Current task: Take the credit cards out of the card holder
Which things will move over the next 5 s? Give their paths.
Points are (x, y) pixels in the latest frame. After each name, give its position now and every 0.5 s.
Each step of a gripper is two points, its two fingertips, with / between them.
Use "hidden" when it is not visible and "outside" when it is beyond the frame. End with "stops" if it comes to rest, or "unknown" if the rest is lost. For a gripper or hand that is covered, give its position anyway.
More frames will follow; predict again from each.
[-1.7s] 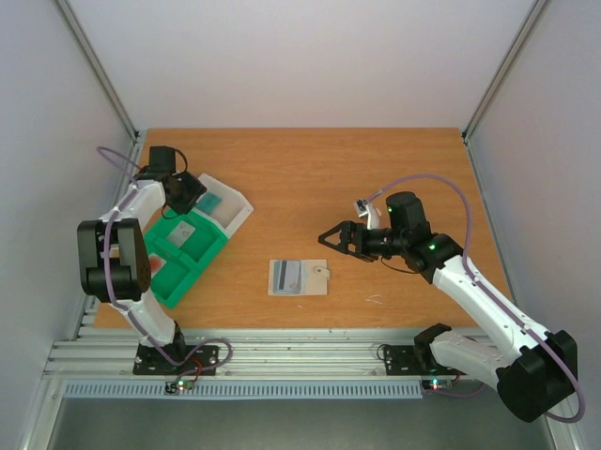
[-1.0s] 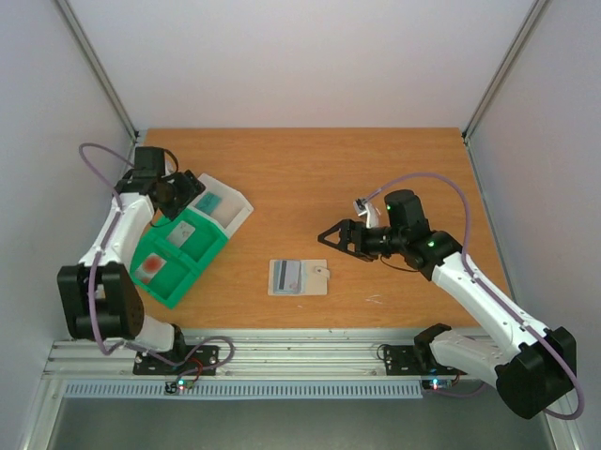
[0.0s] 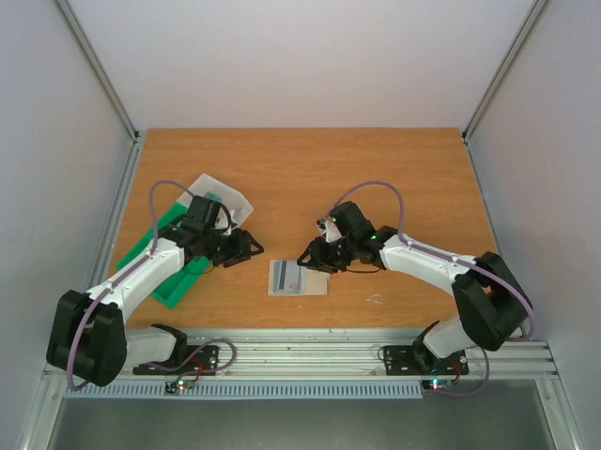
white patterned credit card: (288, 276) (288, 276) (288, 276) (293, 275) (294, 275) (299, 275) (308, 275) (314, 276) stops
robot's left gripper: (250, 256)/(262, 250) (256, 268)/(266, 260) (259, 267)/(268, 258) (273, 265)/(281, 256) (281, 272)/(290, 264) (297, 271)/(305, 263) (303, 275)/(311, 266) (311, 272)/(319, 264) (302, 276)/(312, 269) stops
robot's right gripper: (298, 263)/(306, 266) (297, 271)/(304, 274) (298, 275)/(301, 276) (300, 276)/(300, 276) (299, 276)/(300, 276) (302, 275)/(304, 276) (315, 267)/(320, 269) (331, 260)/(336, 262) (324, 264)/(328, 266) (320, 274)/(324, 275) (321, 274)/(324, 276)

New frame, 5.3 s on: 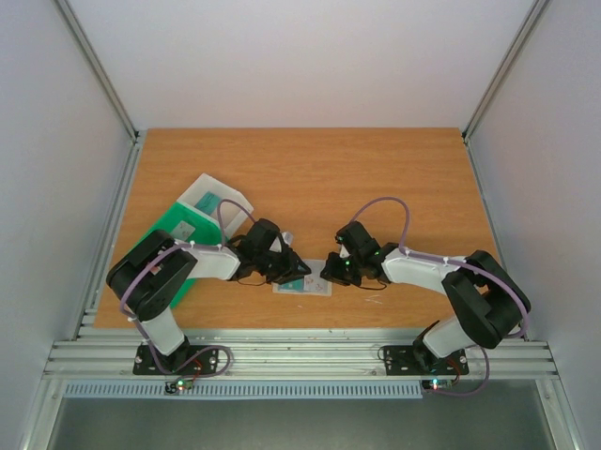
white patterned credit card: (315, 278) (315, 278) (314, 277) (314, 277) (314, 277) (313, 276) (311, 275) (311, 274) (302, 270) (291, 266) (283, 257)
robot's left gripper: (304, 275)/(310, 271) (303, 275)/(310, 272) (302, 275)/(309, 271) (304, 274)/(305, 274) (303, 275)/(303, 275) (299, 275)/(306, 272) (299, 274)/(305, 271) (303, 272)/(303, 272) (301, 271)/(301, 271) (287, 266)/(287, 266) (277, 257)/(277, 257)
robot's right gripper: (322, 275)/(325, 276) (320, 277)/(323, 278) (321, 283)/(323, 283) (322, 283)/(323, 283) (322, 283)/(322, 283) (321, 283)/(322, 283) (318, 279)/(319, 279) (317, 280)/(318, 281) (317, 280)/(318, 280) (317, 280)/(318, 280) (310, 264)/(317, 267)

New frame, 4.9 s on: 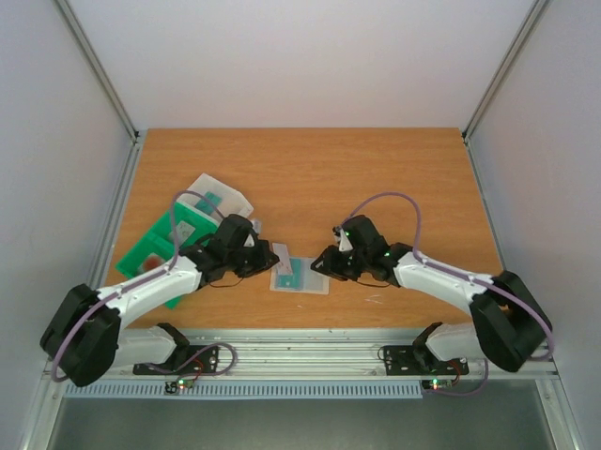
white patterned credit card: (283, 260) (289, 247) (294, 247) (296, 255) (295, 267) (295, 280) (294, 279) (268, 256) (223, 232) (195, 226) hidden
robot's left gripper: (277, 259)/(277, 259) (283, 246)/(283, 246) (285, 245)/(286, 244) (273, 259)/(279, 260) (273, 272)/(277, 276) (280, 273)/(281, 274) (280, 271)/(280, 271) (256, 247)/(256, 247) (211, 230)/(211, 230) (184, 224)/(184, 224) (172, 223)/(172, 222)
robot's right gripper: (312, 267)/(318, 269) (296, 252)/(306, 261) (301, 253)/(301, 253) (308, 273)/(308, 273) (314, 285)/(314, 285) (311, 292)/(311, 292) (309, 289)/(310, 288) (309, 275)/(323, 266) (311, 270)/(326, 262) (314, 271)/(328, 263) (316, 274)/(331, 265)

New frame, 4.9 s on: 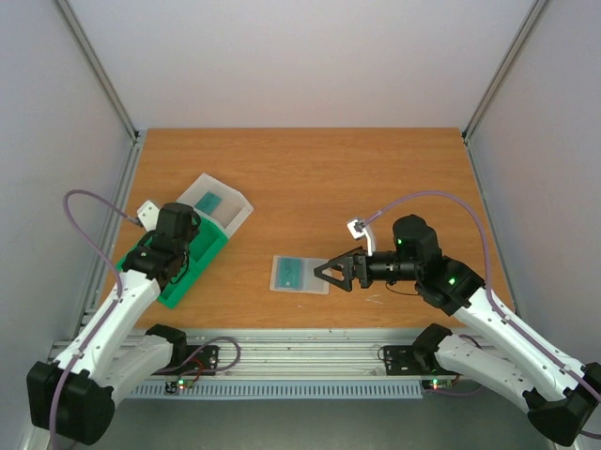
robot's left gripper: (174, 225)/(174, 225) (173, 221)/(174, 221) (173, 221)/(173, 221) (174, 223)/(175, 223) (174, 224)/(175, 223) (172, 226)/(174, 224) (170, 226)/(174, 222) (166, 226)/(175, 216) (167, 222)/(195, 200) (211, 237)/(232, 225) (245, 251)/(258, 245)
robot's right gripper: (316, 272)/(329, 264) (318, 277)/(333, 267) (319, 277)/(335, 267) (318, 277)/(335, 267) (318, 277)/(335, 267) (319, 276)/(335, 266) (319, 276)/(336, 266) (321, 277)/(339, 268) (321, 267)/(346, 264) (310, 266)/(337, 268) (304, 260)/(314, 263)

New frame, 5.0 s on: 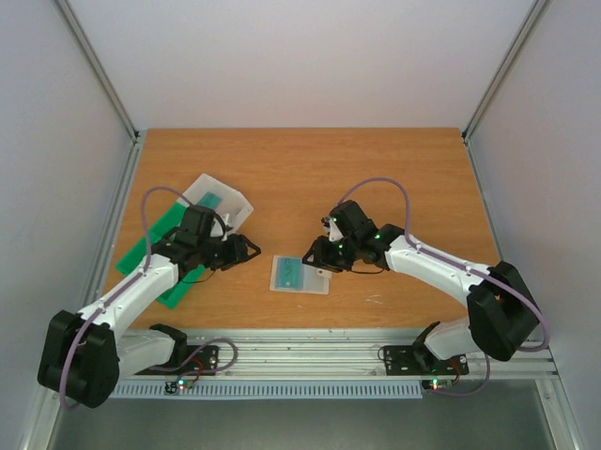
robot's left gripper: (248, 256)/(260, 251) (261, 262)/(270, 257) (274, 267)/(280, 264) (274, 274)/(278, 272) stops
robot's right gripper: (303, 261)/(312, 264) (299, 266)/(306, 269) (298, 271)/(304, 273) (297, 272)/(302, 273) (298, 274)/(301, 275) (299, 274)/(301, 274) (305, 272)/(306, 272) (301, 273)/(304, 273) (300, 274)/(302, 275) (301, 274)/(302, 275) (296, 273)/(299, 274)

